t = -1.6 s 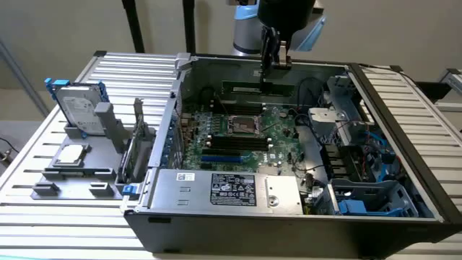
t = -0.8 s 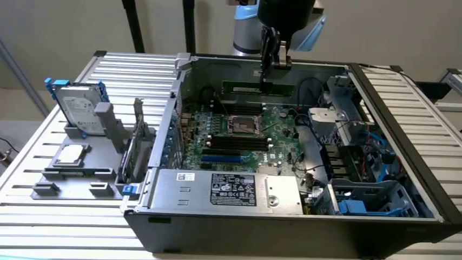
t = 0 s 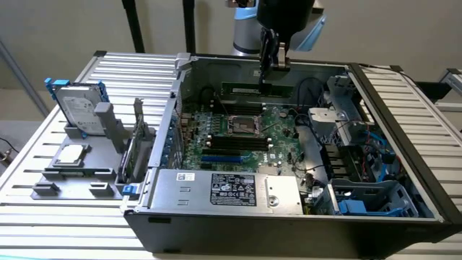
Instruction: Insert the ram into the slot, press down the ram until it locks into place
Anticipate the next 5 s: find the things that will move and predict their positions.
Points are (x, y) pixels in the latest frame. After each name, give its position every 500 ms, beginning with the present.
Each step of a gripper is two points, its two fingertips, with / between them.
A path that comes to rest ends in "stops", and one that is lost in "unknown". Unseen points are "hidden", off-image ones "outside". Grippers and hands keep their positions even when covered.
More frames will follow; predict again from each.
green RAM stick: (257, 90) (255, 94) (252, 97) (250, 100) (248, 104) (247, 107) (246, 110) (246, 114) (245, 117) (245, 120) (244, 123)
gripper: (263, 89)/(263, 90) (260, 93)/(261, 94) (258, 96)/(258, 97) (255, 100)/(255, 101) (253, 103)/(253, 104) (252, 107)/(252, 108) (251, 110)/(251, 111) (251, 114)/(251, 115) (250, 117)/(250, 118) (249, 120)/(250, 121) (249, 123)/(249, 124)

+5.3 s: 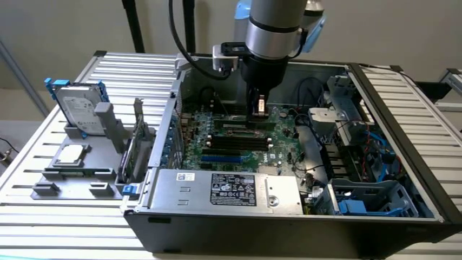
green RAM stick: (244, 126) (243, 128) (243, 132) (242, 134) (242, 137) (241, 138) stops
gripper: (249, 125)/(249, 126) (248, 128)/(248, 129) (248, 131)/(248, 132) (247, 134)/(247, 135) (246, 136)/(246, 138) (245, 139)/(245, 140) stops

